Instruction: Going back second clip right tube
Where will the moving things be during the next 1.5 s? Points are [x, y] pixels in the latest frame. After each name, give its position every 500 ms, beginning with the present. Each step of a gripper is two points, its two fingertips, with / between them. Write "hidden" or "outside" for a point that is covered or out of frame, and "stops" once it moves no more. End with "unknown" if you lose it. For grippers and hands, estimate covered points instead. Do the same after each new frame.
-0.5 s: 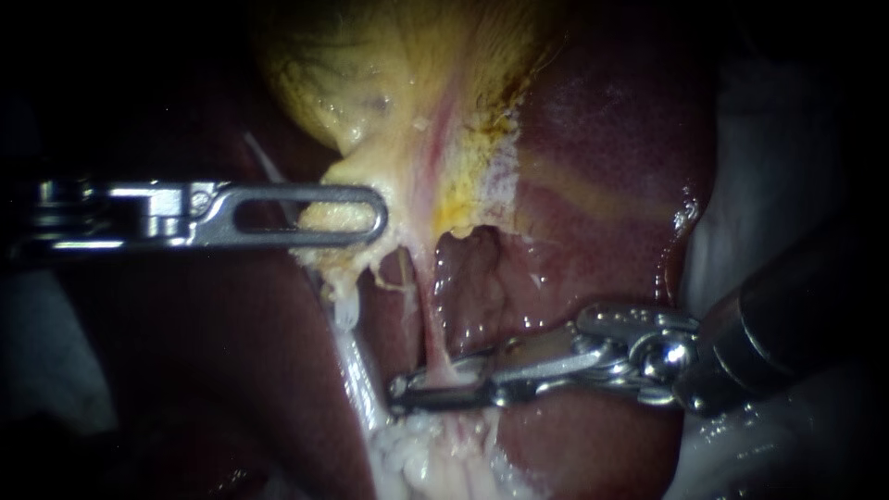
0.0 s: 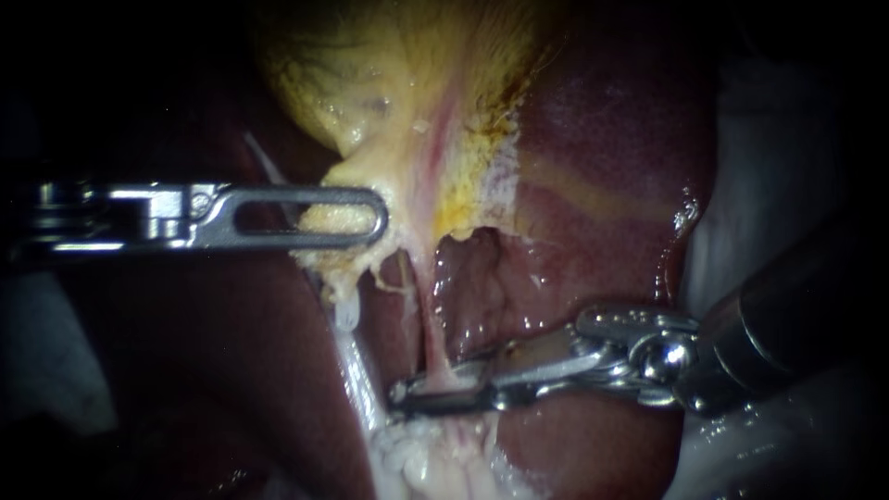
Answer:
right gripper: [396, 389]/[390, 410] [426, 333]/[414, 411] [479, 290]/[478, 379] [532, 228]/[535, 325]

